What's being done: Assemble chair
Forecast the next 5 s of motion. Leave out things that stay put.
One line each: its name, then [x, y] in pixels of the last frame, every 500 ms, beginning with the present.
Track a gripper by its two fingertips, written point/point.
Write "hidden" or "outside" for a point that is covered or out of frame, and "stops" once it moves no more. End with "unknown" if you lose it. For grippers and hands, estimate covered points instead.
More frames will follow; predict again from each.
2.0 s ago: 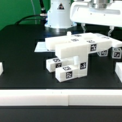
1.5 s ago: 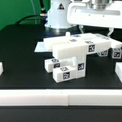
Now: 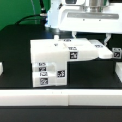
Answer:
white chair assembly: [65, 57] [61, 59] stops
white cube nut with tags: [117, 53] [117, 53] [117, 53] [117, 53] [117, 53] [117, 53] [117, 53] [117, 53] [117, 53] [117, 52] [115, 47]
gripper: [80, 45]/[101, 46] [79, 48]/[100, 50] [80, 47]/[102, 49] [97, 45]/[118, 46] [98, 44]/[119, 46] [112, 48]/outside [112, 49]/outside [114, 51]/outside [111, 53]/outside [113, 54]/outside [114, 54]/outside

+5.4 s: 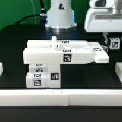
white cube nut with tags: [114, 43] [107, 34] [96, 26] [82, 24] [70, 23] [62, 22] [51, 26] [54, 31] [55, 35] [57, 39] [54, 40]
gripper: [111, 45]/[119, 45] [112, 38]/[121, 38] [92, 28]/[101, 27] [86, 25]/[96, 25] [60, 24]/[71, 23] [58, 23]/[70, 22] [44, 27]/[56, 26] [47, 32]/[59, 31] [47, 36]/[58, 35] [50, 41]/[61, 40] [48, 41]/[59, 40]

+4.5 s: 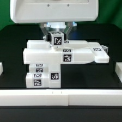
white cube nut with tags: [57, 39] [54, 40] [52, 41] [51, 43] [51, 43] [51, 43] [50, 43] [50, 43] [51, 43] stops
gripper: [50, 41]/[61, 40] [48, 41]/[59, 40] [46, 44]/[57, 43] [45, 44]/[56, 44] [45, 44]/[56, 44] [45, 44]/[57, 44] [45, 44]/[56, 45] [47, 46]/[55, 48] [49, 46]/[55, 48] [51, 45]/[56, 49] [46, 44]/[62, 50]

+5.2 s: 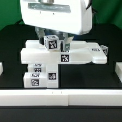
gripper: [45, 44]/[63, 49] [41, 46]/[66, 48] [39, 47]/[65, 47] [42, 48]/[60, 47] [45, 48]/[56, 47] [45, 47]/[55, 48] [46, 47]/[55, 49] [48, 47]/[54, 49] [51, 47]/[54, 49] [54, 47]/[55, 50] [52, 45]/[58, 52]

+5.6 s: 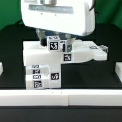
gripper: [46, 46]/[65, 51] [42, 47]/[67, 49] [41, 48]/[67, 48] [45, 48]/[61, 48] [48, 48]/[59, 48] [49, 48]/[59, 49] [51, 47]/[59, 49] [53, 47]/[58, 50] [53, 48]/[55, 50] [55, 48]/[54, 50] [57, 47]/[54, 51]

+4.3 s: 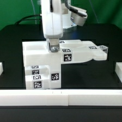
white cube nut with tags: [53, 44] [54, 44] [54, 44] [54, 44] [54, 44] [54, 44] [55, 44] [55, 44] [56, 45] stops
gripper: [54, 48]/[55, 50] [56, 48]/[55, 50] [56, 46]/[56, 53] [51, 46]/[61, 52] [46, 46]/[67, 50] [43, 47]/[68, 49] [50, 48]/[60, 49] [51, 47]/[60, 49] [53, 47]/[60, 49] [55, 47]/[59, 50] [57, 47]/[57, 50]

